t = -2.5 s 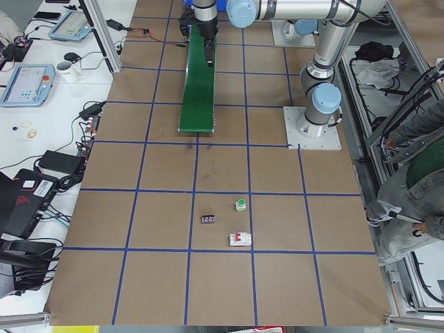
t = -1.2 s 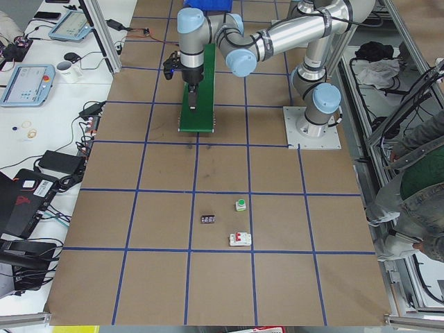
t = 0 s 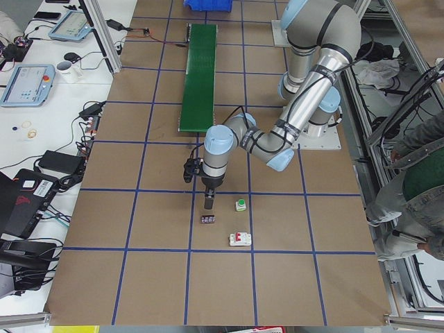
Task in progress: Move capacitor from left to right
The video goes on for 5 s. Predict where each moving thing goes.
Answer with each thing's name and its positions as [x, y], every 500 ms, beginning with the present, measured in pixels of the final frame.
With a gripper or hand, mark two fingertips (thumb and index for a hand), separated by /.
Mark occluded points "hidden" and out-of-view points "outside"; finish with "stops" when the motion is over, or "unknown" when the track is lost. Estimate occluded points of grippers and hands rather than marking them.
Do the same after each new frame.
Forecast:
dark brown cylindrical capacitor: [207, 219] [207, 219] [207, 219] [207, 219] [207, 219] [208, 220] [208, 219] [206, 205] [204, 182] [201, 153] [198, 122]
robot's left gripper: [207, 211]/[209, 191] [207, 224]/[209, 205] [209, 225]/[210, 208] [209, 225]/[211, 209] [210, 225]/[211, 210] [210, 224]/[211, 212] [211, 222]/[211, 215] [209, 221]/[210, 214] [208, 188]/[208, 181] [196, 135]/[195, 130] [193, 113]/[193, 107]

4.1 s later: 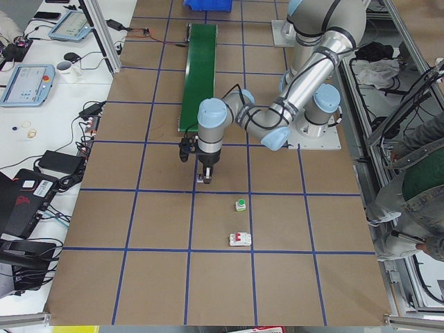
dark brown cylindrical capacitor: [203, 178] [200, 148] [198, 118] [198, 104] [199, 89] [199, 79] hidden hidden hidden hidden hidden
hand on the right: [416, 245]/[418, 249] [417, 246]/[419, 250] [418, 247]/[420, 251] [417, 247]/[419, 251] [416, 246]/[418, 251] [415, 246]/[417, 250] [414, 246]/[416, 250] [413, 246]/[415, 250] [411, 244]/[414, 248] [402, 229]/[404, 234] [386, 206]/[388, 211]
robot's left gripper: [207, 180]/[207, 173] [194, 130]/[194, 125] [194, 112]/[193, 106] [194, 107]/[194, 102] [195, 109]/[195, 97] [192, 119]/[192, 105] stops
robot's right gripper: outside outside outside outside outside outside [209, 5]/outside [210, 10]/outside [208, 6]/outside [203, 17]/[203, 9] [200, 25]/[200, 18]

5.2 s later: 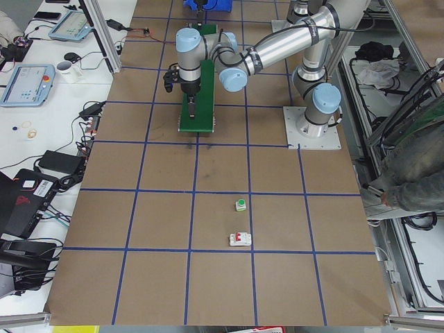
hand on the right: [381, 198]/[382, 203] [374, 176]/[376, 181] [368, 155]/[369, 160] [362, 131]/[364, 136] [357, 102]/[360, 106] [349, 83]/[352, 86] [343, 71]/[345, 74] outside outside outside outside
robot's left gripper: [192, 119]/[192, 104] [192, 118]/[192, 104] [192, 117]/[192, 102] [192, 117]/[192, 102] [192, 117]/[192, 102] [192, 116]/[192, 101] [191, 114]/[191, 99] [192, 112]/[192, 97] [197, 96]/[198, 81] [194, 84]/[197, 70] [195, 80]/[198, 65]
robot's right gripper: [199, 27]/[199, 20] [198, 33]/[198, 26] [201, 39]/[201, 33] [203, 40]/[203, 36] [202, 29]/[202, 26] outside outside outside outside outside outside

